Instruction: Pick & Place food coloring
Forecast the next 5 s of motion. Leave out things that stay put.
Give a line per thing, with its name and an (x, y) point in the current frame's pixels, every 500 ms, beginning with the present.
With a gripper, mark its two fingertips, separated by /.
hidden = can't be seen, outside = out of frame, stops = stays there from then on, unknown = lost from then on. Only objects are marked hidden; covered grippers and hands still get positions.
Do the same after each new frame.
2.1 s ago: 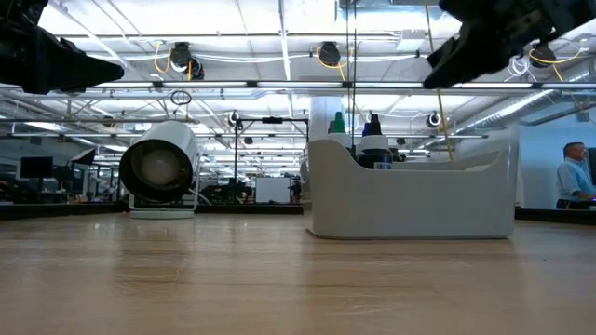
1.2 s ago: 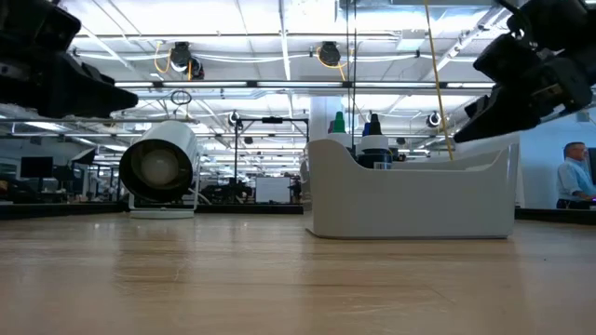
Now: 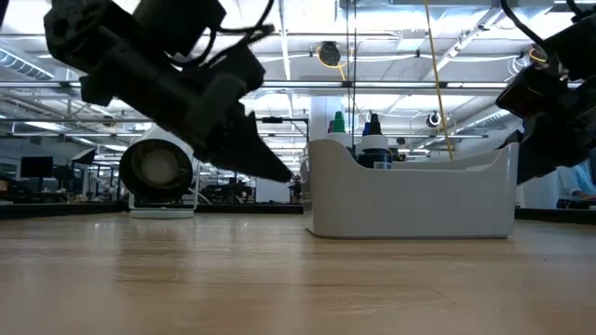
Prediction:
robot's left gripper: (296, 174)/(296, 174) (300, 180)/(300, 180) (302, 180)/(302, 180) (302, 180)/(302, 180) (299, 184)/(299, 184) (285, 176)/(285, 176) (249, 91)/(249, 91) (181, 70)/(181, 70) (152, 57)/(152, 57) (130, 22)/(130, 22) (129, 70)/(129, 70)
robot's right gripper: (497, 192)/(497, 192) (496, 194)/(496, 194) (489, 191)/(489, 191) (486, 192)/(486, 192) (484, 192)/(484, 192) (487, 188)/(487, 188) (458, 125)/(458, 125) (470, 57)/(470, 57) (477, 62)/(477, 62) (471, 73)/(471, 73) (480, 78)/(480, 78)

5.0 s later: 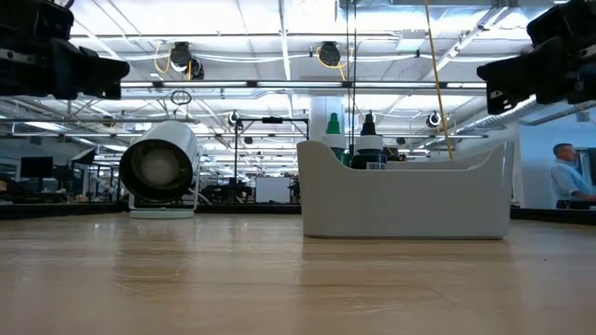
robot's left gripper: (128, 69)/(128, 69) (131, 84)/(131, 84) (140, 93)/(138, 93) stops
robot's right gripper: (481, 76)/(481, 76) (473, 96)/(473, 96) (460, 102)/(460, 102) stops

